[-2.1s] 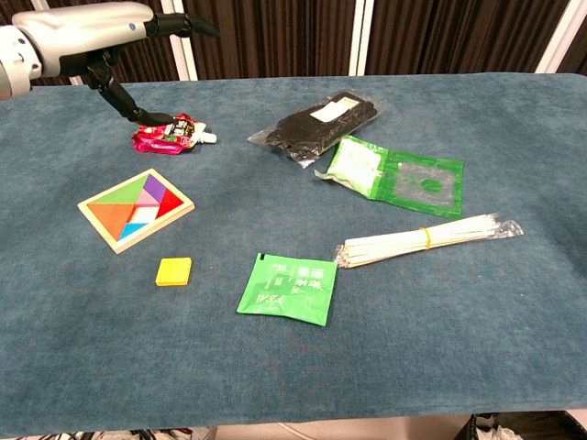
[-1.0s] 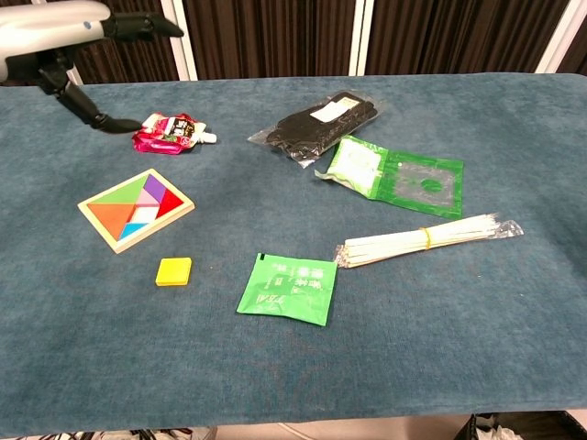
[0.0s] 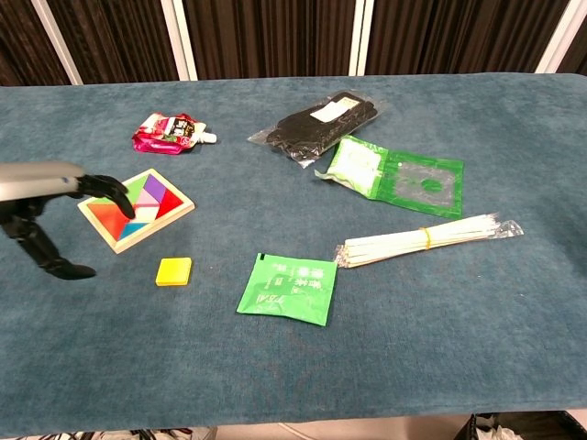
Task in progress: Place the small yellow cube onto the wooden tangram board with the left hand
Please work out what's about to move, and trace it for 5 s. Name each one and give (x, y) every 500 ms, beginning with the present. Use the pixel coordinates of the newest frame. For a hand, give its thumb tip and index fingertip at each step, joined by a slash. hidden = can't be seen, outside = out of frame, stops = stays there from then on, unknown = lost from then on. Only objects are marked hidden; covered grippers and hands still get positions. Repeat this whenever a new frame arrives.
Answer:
small yellow square block: (173, 271) (173, 271) (173, 271) (173, 271) (173, 271) (173, 271) (173, 271) (168, 242) (152, 204) (133, 189) (143, 203)
five-fingered robot hand: (94, 273)/(132, 217) (143, 281)/(169, 244) (163, 280)/(182, 249) (163, 284)/(179, 257) (168, 289)/(183, 258) (167, 289)/(183, 258) (165, 285)/(181, 258) (160, 255)/(176, 228) (145, 216)/(159, 191) (127, 200)/(139, 178) (137, 214)/(149, 192)

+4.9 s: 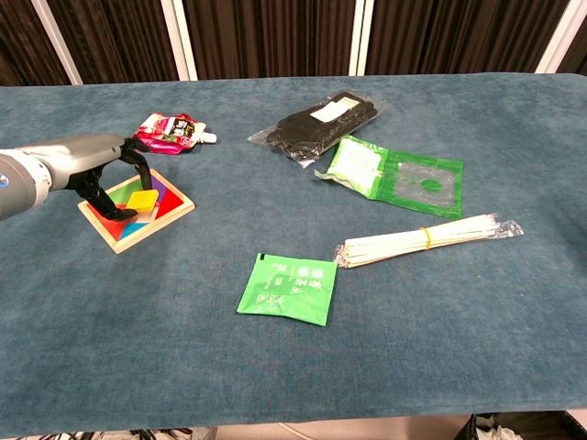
five-fingered robot hand: (136, 213)/(148, 191) (139, 221)/(153, 199) (133, 218)/(147, 196) (129, 219)/(143, 197) (130, 221)/(145, 199) (134, 223)/(146, 200) (137, 222)/(149, 199) (138, 222)/(151, 199) (136, 219)/(151, 197) (137, 214)/(153, 191) (145, 206)/(164, 185)

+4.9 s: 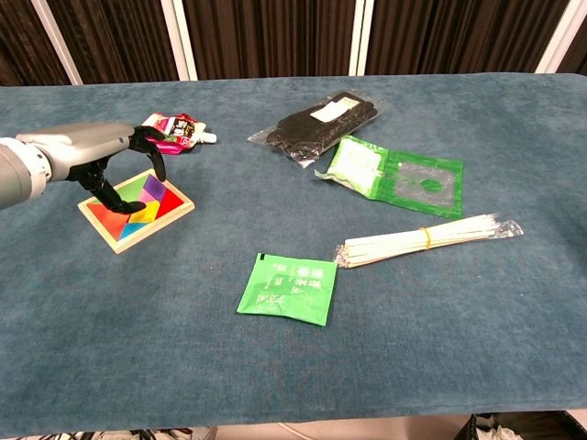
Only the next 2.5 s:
five-fingered robot hand: (145, 205)/(162, 181) (147, 210)/(169, 203) (138, 215)/(158, 211) (129, 219)/(150, 214) (123, 164)/(157, 89) outside

